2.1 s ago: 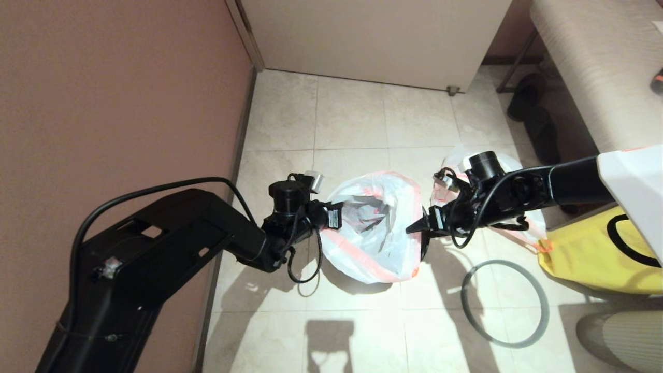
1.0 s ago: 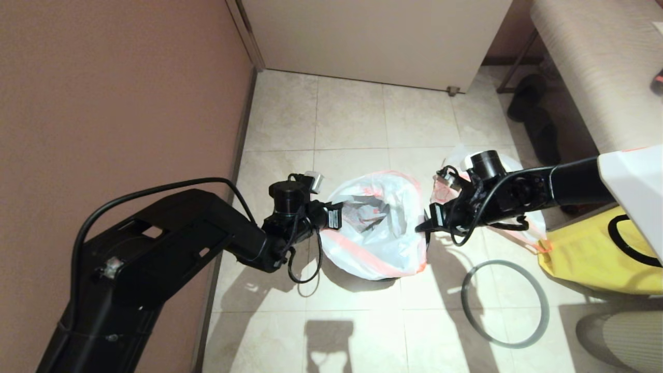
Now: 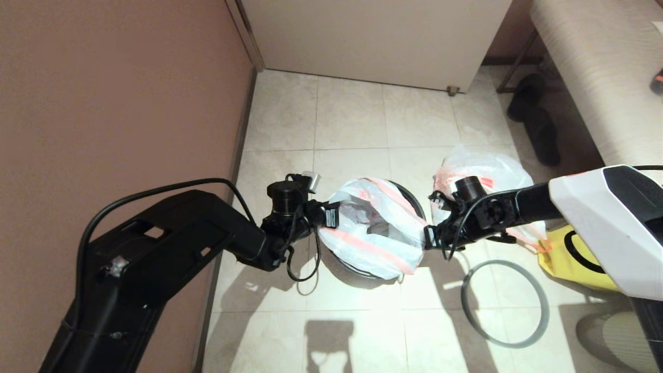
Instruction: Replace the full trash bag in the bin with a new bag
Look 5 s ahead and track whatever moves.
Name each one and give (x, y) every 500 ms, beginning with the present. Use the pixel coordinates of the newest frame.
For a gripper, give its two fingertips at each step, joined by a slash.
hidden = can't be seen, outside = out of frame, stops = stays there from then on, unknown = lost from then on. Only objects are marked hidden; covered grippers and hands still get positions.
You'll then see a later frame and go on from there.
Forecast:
new white trash bag: (372, 228) (374, 224) (379, 225) (385, 229) (389, 232) (391, 234) (392, 236) (393, 239) (393, 242) (385, 232) (377, 221)
round dark trash bin: (370, 235) (370, 234) (371, 235) (375, 237) (377, 240) (381, 242) (383, 244) (384, 246) (384, 249) (379, 240) (373, 231)
robot's left gripper: (335, 203)/(338, 204) (336, 204)/(338, 204) (336, 205)/(339, 206) (339, 207)/(342, 207) (342, 211)/(345, 211) (344, 213)/(347, 214) (346, 215)/(349, 216) (346, 216)/(349, 216) (346, 215)/(349, 215) (345, 203)/(348, 203) (333, 209)/(336, 209)
robot's right gripper: (420, 246)/(420, 247) (420, 219)/(420, 219) (425, 226)/(443, 228) (436, 226)/(463, 232) (427, 203)/(432, 204) (421, 204)/(422, 204) (418, 194)/(418, 194) (419, 204)/(420, 204) (422, 211)/(423, 211) (444, 203)/(444, 203) (462, 192)/(462, 193)

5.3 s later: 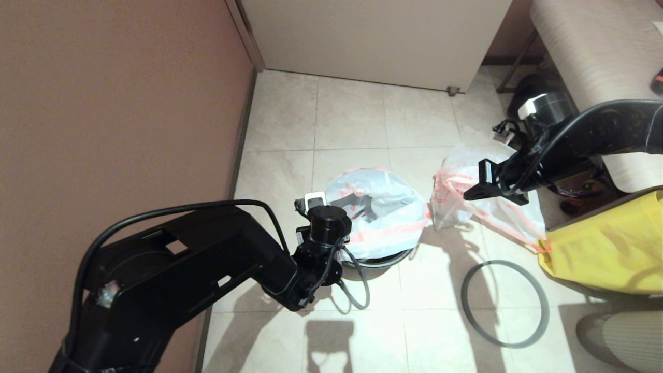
new white trash bag: (373, 216) (363, 217) (357, 217) (346, 222) (336, 226) stops
round dark trash bin: (370, 226) (362, 228) (356, 228) (344, 232) (333, 236) stops
robot's left gripper: (320, 219)/(323, 219) (313, 220)/(317, 220) (308, 222)/(330, 216) (302, 236)/(339, 231) (287, 245)/(328, 242) (303, 238)/(303, 238) (311, 248)/(312, 248) (304, 253)/(328, 244) (305, 261)/(328, 252) (316, 258)/(317, 258) (318, 250)/(319, 250)
robot's right gripper: (465, 195)/(466, 195) (465, 205)/(466, 205) (466, 206)/(467, 207) (466, 210)/(466, 210) (458, 218)/(459, 218) (413, 229)/(414, 229) (417, 226)/(418, 227) (420, 229)/(421, 230) (426, 226)/(427, 226) (425, 194)/(426, 195) (431, 176)/(432, 176)

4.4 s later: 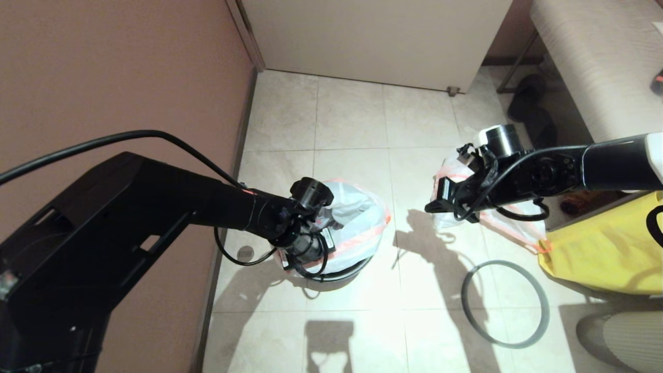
robot's left gripper: (316, 257)/(317, 257) (318, 252)/(319, 252) (313, 243)/(316, 241) (304, 256)/(328, 245) (315, 249)/(315, 249) (320, 257)/(320, 257) (319, 270)/(319, 270) (329, 243)/(330, 243) (337, 242)/(338, 242) (341, 253)/(341, 253) (340, 270)/(341, 270)
robot's right gripper: (426, 206)/(427, 206) (430, 177)/(430, 178) (432, 173)/(433, 174) stops

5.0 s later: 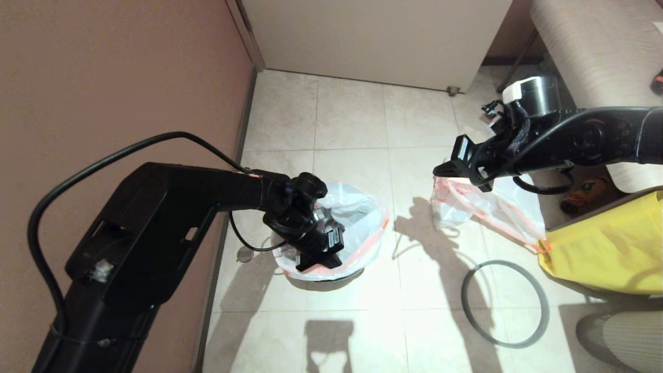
new white trash bag: (333, 231) (333, 235) (331, 228) (330, 219) (328, 213) (327, 209) (326, 206) (326, 204) (327, 204) (337, 198) (334, 196)
round dark trash bin: (331, 236) (331, 239) (330, 233) (329, 226) (328, 220) (327, 216) (326, 213) (326, 211) (327, 211) (336, 206) (334, 203)
robot's left gripper: (340, 270)/(341, 270) (341, 282)/(341, 282) (333, 292)/(334, 292) (328, 282)/(329, 282) (334, 257)/(335, 257) (331, 249)/(332, 249) stops
robot's right gripper: (435, 169)/(436, 170) (435, 170)/(436, 171) (433, 171)/(434, 172) (419, 181)/(419, 182) (392, 223)/(393, 224) (376, 225)/(377, 225) (374, 213)/(375, 213) (367, 208)/(368, 208) (366, 216)/(366, 216) (367, 223)/(368, 223) (368, 222)/(369, 221)

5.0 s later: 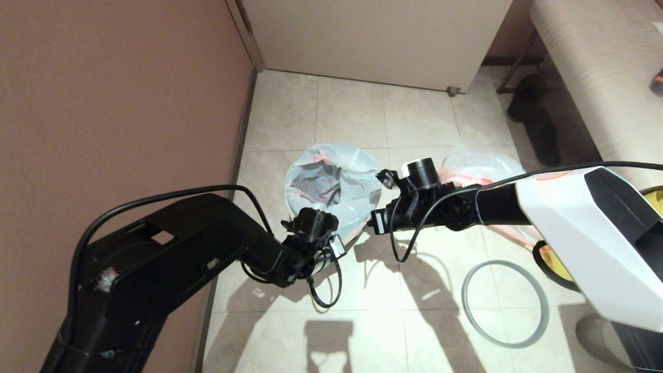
new white trash bag: (334, 196) (334, 196) (334, 197) (334, 197) (338, 197) (342, 197) (343, 197) (349, 213) (356, 229) (359, 271) (358, 306)
round dark trash bin: (334, 203) (334, 203) (334, 203) (334, 203) (337, 203) (341, 203) (342, 203) (348, 218) (354, 233) (360, 275) (358, 308)
robot's left gripper: (331, 251)/(331, 251) (335, 246)/(335, 245) (335, 215)/(335, 215) (313, 213)/(323, 209) (290, 226)/(315, 214) (285, 210)/(317, 193) (286, 217)/(321, 200) (301, 230)/(322, 221) (314, 241)/(318, 239) (311, 275)/(316, 274) (306, 294)/(330, 286)
robot's right gripper: (368, 222)/(369, 221) (367, 220)/(368, 220) (390, 218)/(390, 218) (421, 222)/(422, 222) (453, 229)/(454, 229) (462, 234)/(463, 235) (473, 249)/(474, 249) (476, 247)/(477, 248) (476, 247)/(478, 247) (482, 256)/(483, 256) (481, 257)/(482, 257)

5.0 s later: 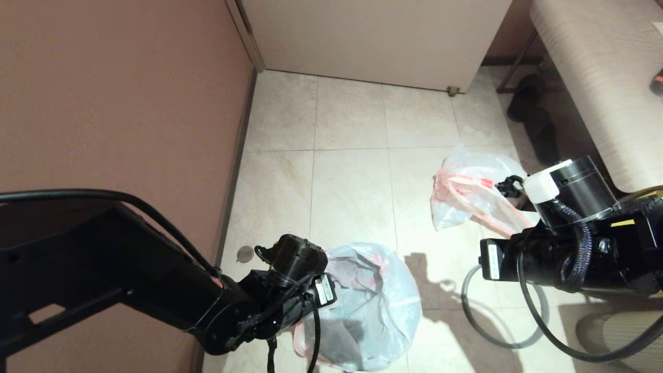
robot's left gripper: (306, 294)/(330, 286) (266, 276)/(289, 264) (266, 262)/(266, 262) (260, 262)/(261, 262) (262, 266)/(263, 265) (263, 266)/(264, 266) (264, 267)/(265, 267) (268, 270)/(268, 270) (269, 275)/(270, 274) stops
robot's right gripper: (481, 257)/(482, 257) (461, 276)/(462, 275) (402, 291)/(403, 290) (362, 315)/(363, 315) (351, 297)/(352, 297) (369, 306)/(370, 306) (364, 310)/(365, 310) (361, 307)/(361, 306) (459, 267)/(460, 267) (538, 274)/(539, 274) (574, 300)/(575, 300)

